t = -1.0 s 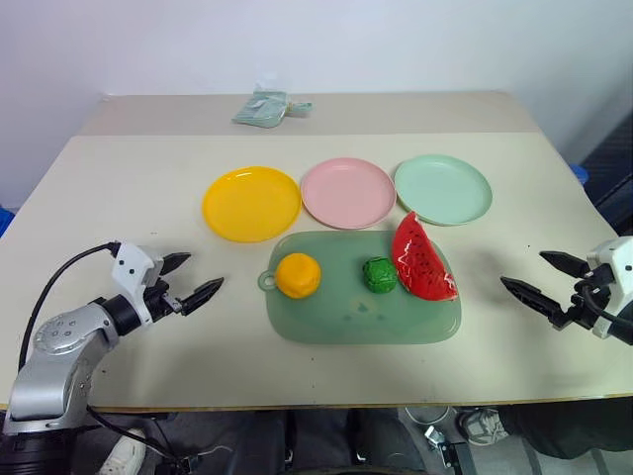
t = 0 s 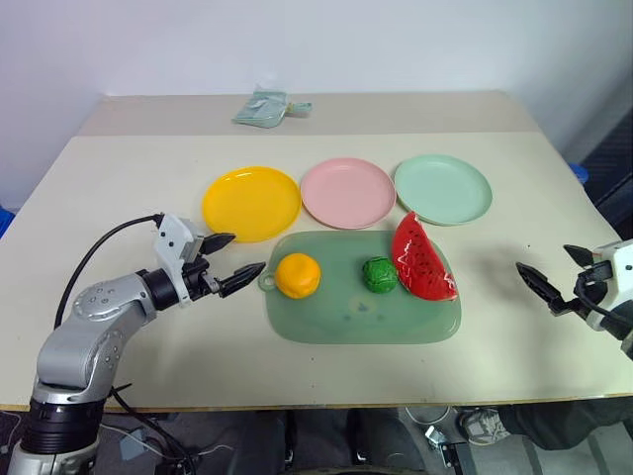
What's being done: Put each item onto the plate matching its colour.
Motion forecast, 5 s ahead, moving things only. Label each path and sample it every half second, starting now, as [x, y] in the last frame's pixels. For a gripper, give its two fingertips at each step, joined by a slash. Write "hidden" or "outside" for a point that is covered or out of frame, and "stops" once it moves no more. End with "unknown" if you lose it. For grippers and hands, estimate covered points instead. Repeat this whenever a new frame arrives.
orange fruit: [298, 275] [298, 275] [299, 273] [260, 190] [246, 195] stops
green toy cabbage: [380, 275] [380, 275] [380, 275] [380, 275] [380, 275] [382, 276] [407, 241] [463, 154] [463, 181] [459, 192] [456, 199]
red watermelon slice: [420, 261] [420, 261] [420, 261] [420, 261] [420, 261] [422, 261] [423, 261] [423, 261] [423, 257] [423, 252] [416, 230]
left gripper: [235, 236]/[266, 263] [271, 252]/[287, 293] [287, 255]/[301, 294] [238, 189]/[268, 207] [225, 183]/[258, 200] [221, 180]/[257, 199] [243, 199]/[274, 227] [285, 237]/[307, 276] [290, 242]/[311, 282] stops
right gripper: [564, 246]/[516, 263] [433, 234]/[404, 277] [387, 254]/[359, 298] [384, 253]/[356, 296] [391, 240]/[362, 279] [394, 247]/[367, 286] [414, 224]/[390, 255] [469, 144]/[448, 164] [463, 187]/[444, 205] [450, 221]/[432, 236] [436, 227]/[420, 238]

